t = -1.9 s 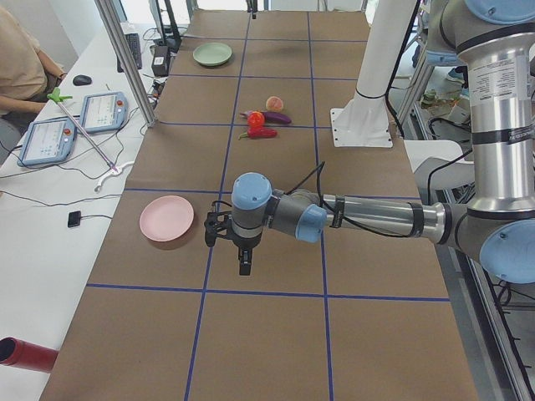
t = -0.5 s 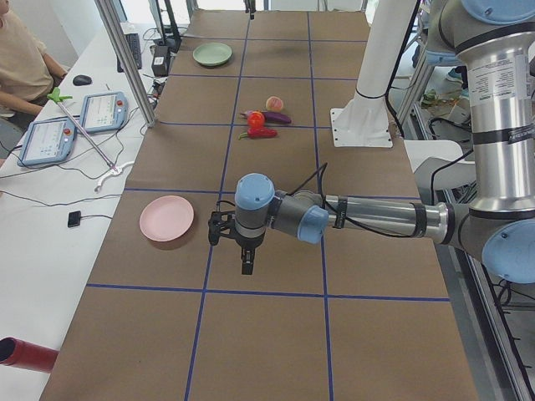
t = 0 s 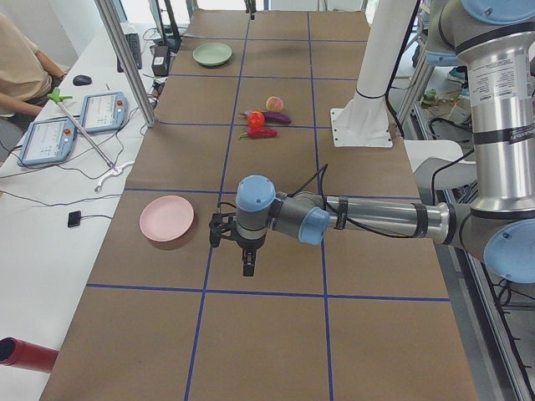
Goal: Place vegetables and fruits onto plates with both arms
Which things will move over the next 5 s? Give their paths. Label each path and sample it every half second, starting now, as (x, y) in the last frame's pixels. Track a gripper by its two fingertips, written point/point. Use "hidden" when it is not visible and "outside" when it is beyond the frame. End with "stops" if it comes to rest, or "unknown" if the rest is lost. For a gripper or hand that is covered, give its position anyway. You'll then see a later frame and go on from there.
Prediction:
robot's left gripper: (247, 272)/(249, 244) (249, 274)/(251, 246) (253, 277)/(254, 249) (252, 275)/(253, 247) (248, 271)/(251, 243) (235, 262)/(240, 235) (222, 231)/(229, 208) (230, 186)/(234, 166) (252, 148)/(255, 132) (260, 134)/(264, 120) (263, 135)/(266, 122)
robot's right gripper: (253, 20)/(248, 13) (254, 21)/(249, 14) (254, 21)/(250, 15) (253, 20)/(249, 14) (255, 20)/(250, 15) (256, 23)/(252, 16) (254, 30)/(250, 24) (252, 37)/(249, 31) (252, 39)/(248, 33) (252, 43)/(248, 36) (251, 51)/(249, 45)

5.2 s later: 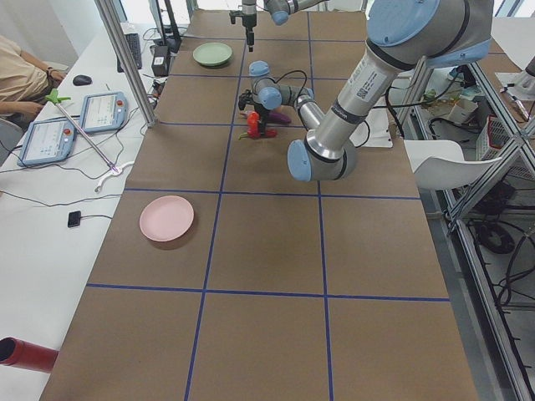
red chili pepper: (260, 133) (257, 131) (255, 129) (228, 151) (201, 174) (166, 202) (164, 207) (162, 212) stops
robot's left gripper: (263, 136)/(267, 124) (264, 137)/(266, 130) (260, 133)/(261, 129) (241, 148)/(242, 143) (207, 180)/(209, 175) (173, 209)/(174, 203) (162, 216)/(164, 208) (158, 216)/(163, 199) (159, 213)/(163, 195) stops
robot's right gripper: (251, 52)/(249, 45) (251, 52)/(249, 46) (250, 55)/(249, 49) (247, 68)/(248, 61) (250, 79)/(254, 73) (256, 90)/(261, 85) (260, 98)/(265, 92) (256, 106)/(262, 99) (250, 114)/(257, 106) (249, 118)/(256, 109) (250, 120)/(258, 111)

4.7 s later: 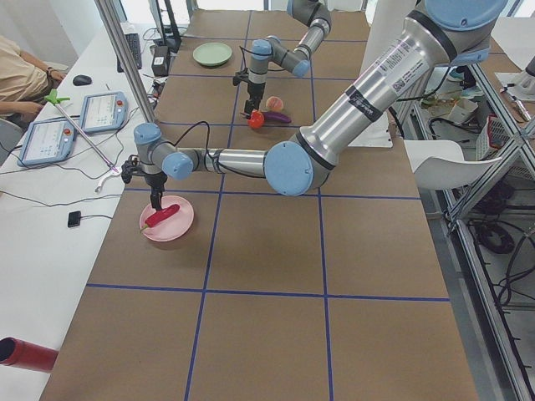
round red fruit: (256, 119) (255, 122) (255, 124) (254, 124) (253, 124) (253, 124) (252, 124) (251, 123) (234, 95) (215, 65) (209, 51)
robot's left gripper: (159, 210)/(162, 192) (161, 211)/(163, 193) (161, 211)/(164, 193) (163, 210)/(165, 192) (163, 209)/(165, 191) (164, 206)/(165, 188) (165, 206)/(166, 188) (165, 203)/(166, 185) (168, 199)/(167, 180) (170, 190)/(169, 171) (202, 152)/(199, 135)
robot's right gripper: (249, 119)/(256, 110) (251, 121)/(259, 112) (252, 122)/(260, 113) (251, 122)/(259, 114) (249, 121)/(257, 114) (248, 122)/(256, 115) (247, 125)/(255, 119) (246, 124)/(253, 118) (236, 107)/(245, 102) (211, 66)/(218, 61) (200, 39)/(206, 32)

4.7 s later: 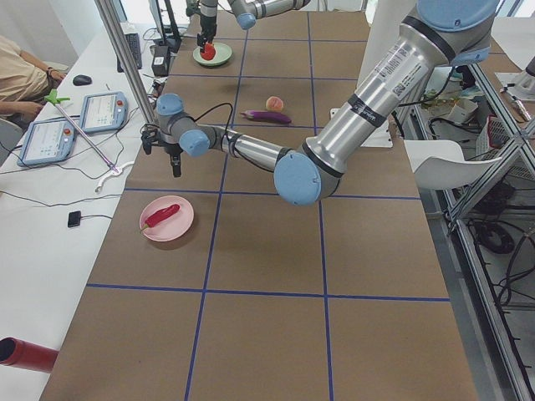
purple eggplant: (268, 117) (268, 117) (268, 117) (268, 117) (268, 117) (268, 117) (268, 117) (248, 118) (226, 119) (196, 154) (166, 191)
round red fruit: (207, 52) (211, 50) (215, 48) (217, 47) stops
robot's left gripper: (178, 176)/(176, 158) (222, 135)/(218, 119) (259, 117)/(255, 104) (265, 114)/(262, 102) (257, 116)/(258, 104) (257, 122)/(259, 111) (258, 121)/(259, 113) (251, 114)/(251, 109) (217, 121)/(218, 116) (177, 162)/(178, 157) (145, 203)/(146, 197)
robot's right gripper: (203, 52)/(210, 46) (203, 36)/(207, 29) (211, 45)/(215, 38) (215, 48)/(218, 40) (214, 47)/(218, 37) (212, 41)/(216, 31) (210, 38)/(213, 28) (218, 51)/(222, 43) (234, 74)/(240, 67) (250, 89)/(255, 82) (254, 90)/(260, 83)

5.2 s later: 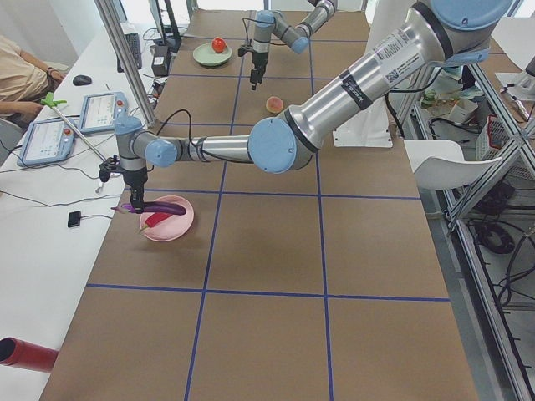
peach: (274, 104) (274, 104) (274, 104) (274, 104) (274, 104) (274, 104) (274, 105) (273, 106) (263, 96) (247, 78) (232, 60)
robot's left gripper: (140, 213)/(142, 207) (146, 216)/(147, 210) (150, 216)/(153, 208) (146, 202)/(151, 187) (156, 177)/(159, 162) (159, 174)/(161, 159) (161, 172)/(163, 157) (163, 171)/(164, 156) (164, 171)/(166, 156) (166, 172)/(168, 157) (175, 169)/(175, 154)
robot's right gripper: (254, 90)/(260, 83) (254, 90)/(260, 83) (254, 90)/(260, 83) (257, 88)/(262, 82) (268, 94)/(274, 87) (277, 104)/(282, 96) (278, 107)/(283, 99) (273, 111)/(278, 102) (270, 110)/(275, 102) (259, 95)/(264, 88) (230, 66)/(235, 57)

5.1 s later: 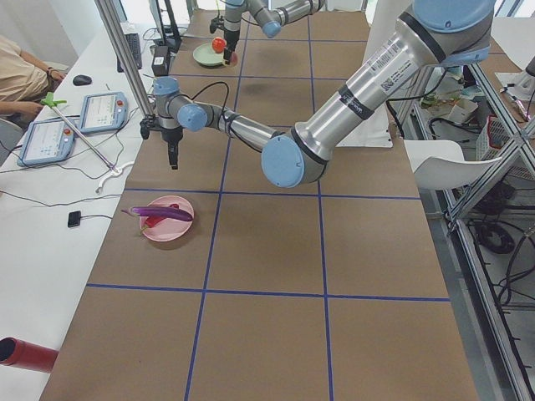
peach: (230, 58) (217, 54) stops
robot's left gripper: (175, 169)/(176, 154) (177, 167)/(179, 152) (180, 171)/(181, 156) (182, 172)/(183, 157) (196, 179)/(198, 162) (216, 189)/(221, 171) (223, 211)/(230, 189) (227, 228)/(235, 204) (231, 225)/(238, 201) (239, 225)/(246, 201) (248, 245)/(255, 219)
robot's right gripper: (228, 64)/(232, 55) (214, 58)/(219, 49) (214, 58)/(218, 48) (212, 50)/(215, 40) (216, 36)/(219, 28) (239, 26)/(241, 19) (251, 24)/(254, 16) (260, 15)/(262, 8) (271, 13)/(272, 7) stops

